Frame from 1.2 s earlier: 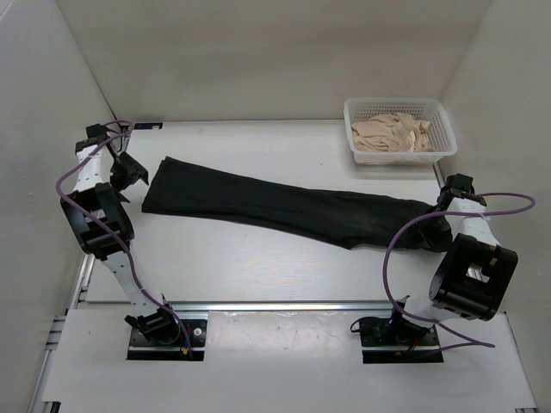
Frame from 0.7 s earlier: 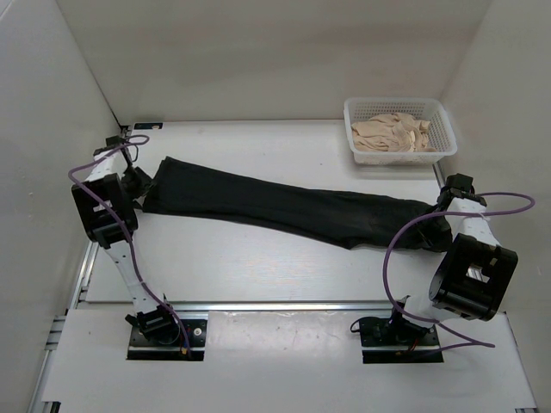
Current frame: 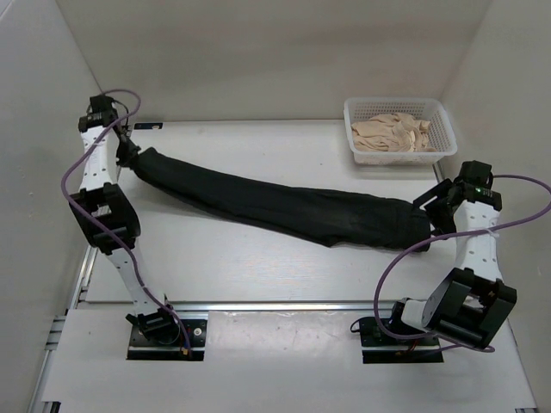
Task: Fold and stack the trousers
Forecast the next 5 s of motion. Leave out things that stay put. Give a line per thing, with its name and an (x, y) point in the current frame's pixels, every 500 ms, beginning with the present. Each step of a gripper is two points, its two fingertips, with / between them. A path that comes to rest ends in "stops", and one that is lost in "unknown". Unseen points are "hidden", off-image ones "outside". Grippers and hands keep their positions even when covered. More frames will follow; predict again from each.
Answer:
black trousers: (289, 207) (305, 209) (315, 211) (317, 212) (320, 213) (320, 213) (310, 211) (269, 199) (233, 181) (251, 193) (258, 200)
robot's left gripper: (134, 165)/(135, 165) (223, 138)/(223, 138) (278, 173)/(279, 173) (296, 186)/(300, 186) (267, 180)/(275, 180) (215, 204)/(234, 200) (226, 209)/(227, 208) (175, 157)/(177, 157) (206, 139)/(208, 138) (267, 179)/(279, 179) (246, 181)/(256, 179)
robot's right gripper: (416, 210)/(431, 231) (414, 209)/(430, 230) (414, 208)/(430, 230) (413, 208)/(429, 230) (407, 207)/(424, 228) (402, 207)/(420, 227) (402, 207)/(420, 227) (401, 207)/(419, 226) (401, 206)/(420, 226) (401, 207)/(419, 226) (368, 211)/(380, 218)

